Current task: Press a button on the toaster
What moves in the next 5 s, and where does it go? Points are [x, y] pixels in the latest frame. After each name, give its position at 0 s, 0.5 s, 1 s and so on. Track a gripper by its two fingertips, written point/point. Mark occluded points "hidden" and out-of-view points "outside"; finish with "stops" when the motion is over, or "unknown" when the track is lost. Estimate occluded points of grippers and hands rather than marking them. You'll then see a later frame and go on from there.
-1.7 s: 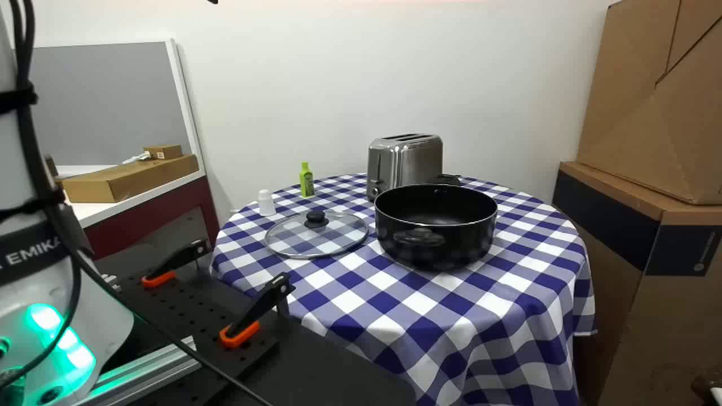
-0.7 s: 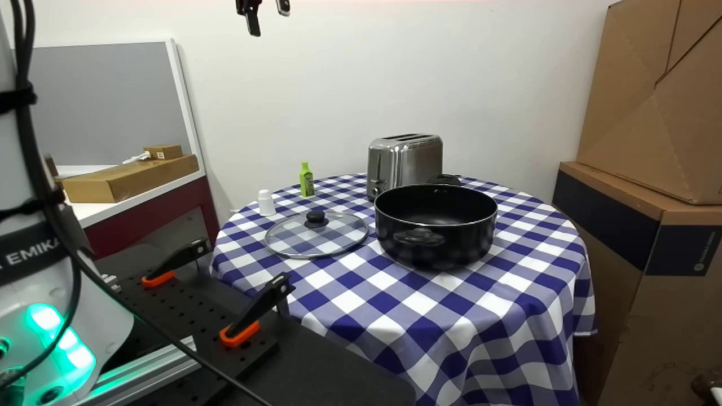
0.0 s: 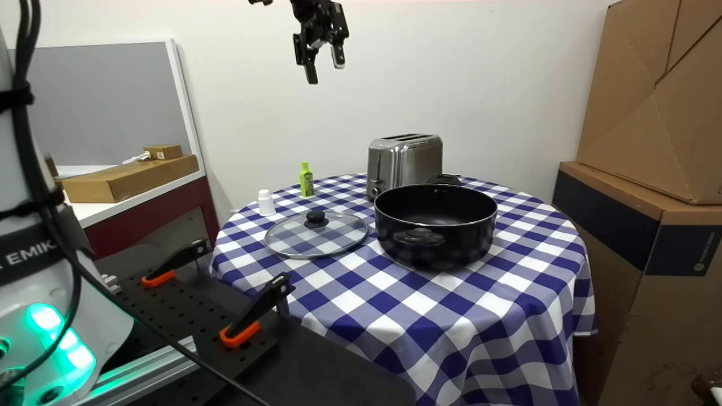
gripper: [341, 69]/[317, 84] [363, 100]/[337, 110] [385, 128]/[358, 137] [396, 150]/[370, 157] [404, 166]/[380, 172] [397, 172]/[374, 176] [393, 177]/[369, 181] [389, 185]/[365, 189] [393, 188]/[369, 192] [393, 179]/[372, 186] [397, 184]/[378, 191]

